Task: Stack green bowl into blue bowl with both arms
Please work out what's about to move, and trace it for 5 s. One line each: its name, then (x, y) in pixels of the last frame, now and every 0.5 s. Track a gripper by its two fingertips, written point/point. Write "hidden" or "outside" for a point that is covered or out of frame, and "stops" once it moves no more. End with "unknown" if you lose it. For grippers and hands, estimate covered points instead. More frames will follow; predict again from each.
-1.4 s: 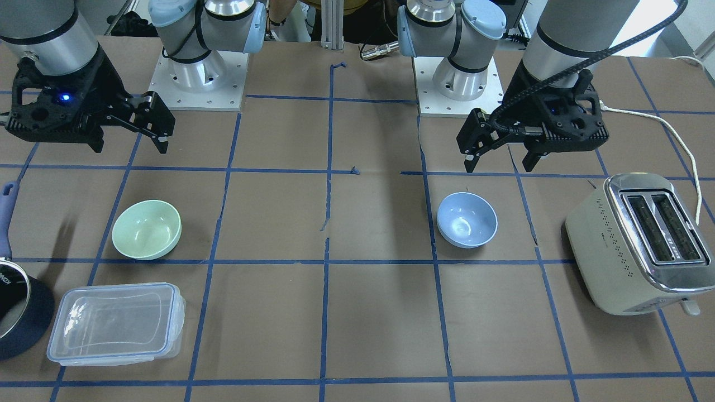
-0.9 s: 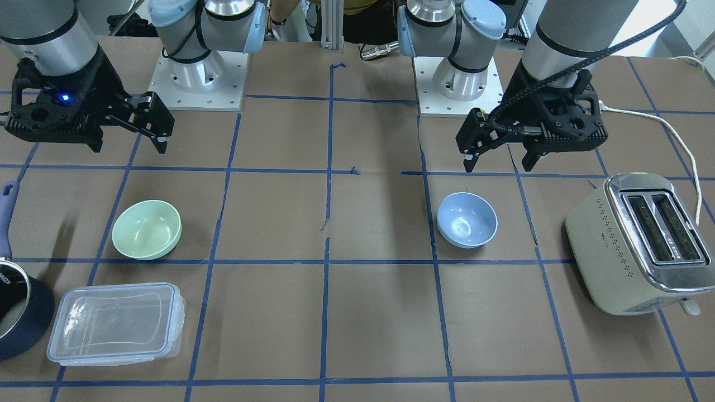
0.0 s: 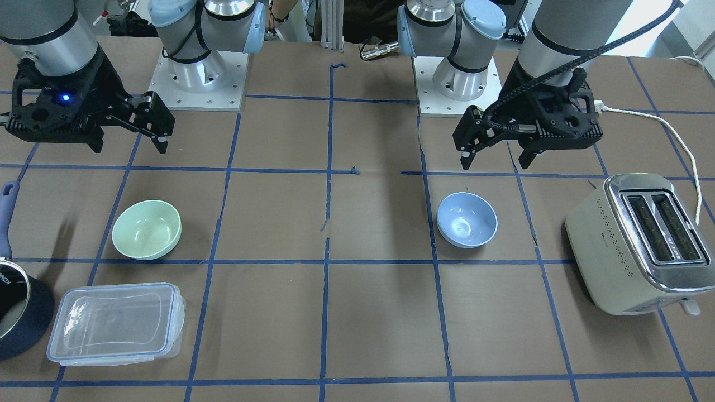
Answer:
blue bowl: (467, 219) (467, 219) (467, 219) (467, 219) (467, 219) (467, 219) (465, 220) (460, 221) (409, 229) (347, 239) (328, 246)
robot's left gripper: (522, 162)/(468, 164) (520, 160)/(466, 162) (516, 159)/(462, 160) (521, 165)/(472, 167) (531, 192)/(488, 189) (519, 211)/(482, 209) (507, 219)/(483, 218) (483, 220)/(481, 220) (451, 228)/(449, 228) (379, 231)/(376, 231) (357, 239)/(355, 240)
robot's right gripper: (163, 150)/(103, 148) (163, 150)/(102, 148) (162, 150)/(101, 148) (161, 149)/(100, 148) (160, 150)/(100, 148) (155, 154)/(95, 151) (136, 205)/(80, 201) (153, 245)/(103, 241) (181, 243)/(136, 240) (197, 245)/(156, 243) (187, 250)/(166, 247)

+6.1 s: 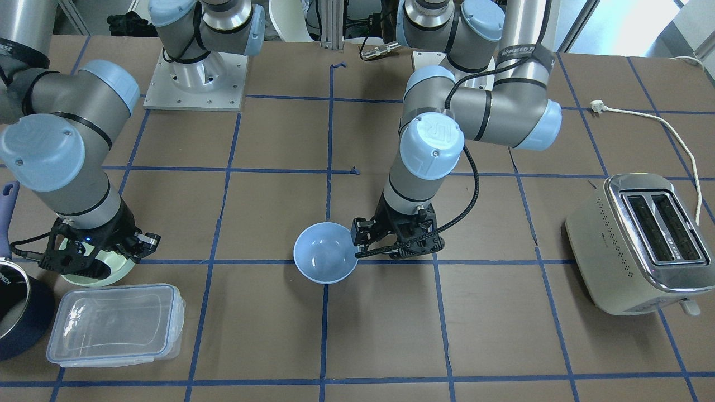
green bowl: (97, 257) (170, 252) (243, 248) (302, 250) (319, 240) (328, 233) (328, 239) (328, 245) stops
robot's left gripper: (398, 239)/(366, 245) (473, 206)/(434, 206) (506, 167)/(463, 167) (504, 162)/(459, 161) (498, 159)/(452, 159) stops
robot's right gripper: (139, 259)/(137, 258) (186, 263)/(183, 262) (280, 257)/(278, 256) (342, 263)/(340, 262) (350, 254)/(348, 254) (361, 246)/(359, 246) (363, 251)/(349, 246) (325, 270)/(277, 254) (233, 258)/(180, 242) (169, 220)/(114, 207) (170, 172)/(115, 164)

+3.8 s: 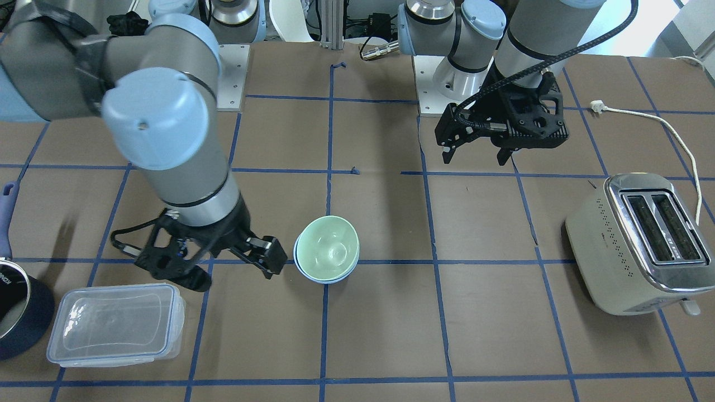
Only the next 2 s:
robot's right gripper: (271, 272)/(221, 253) (200, 236)/(145, 223) (165, 193)/(109, 184) (172, 162)/(116, 156) (190, 155)/(134, 152)

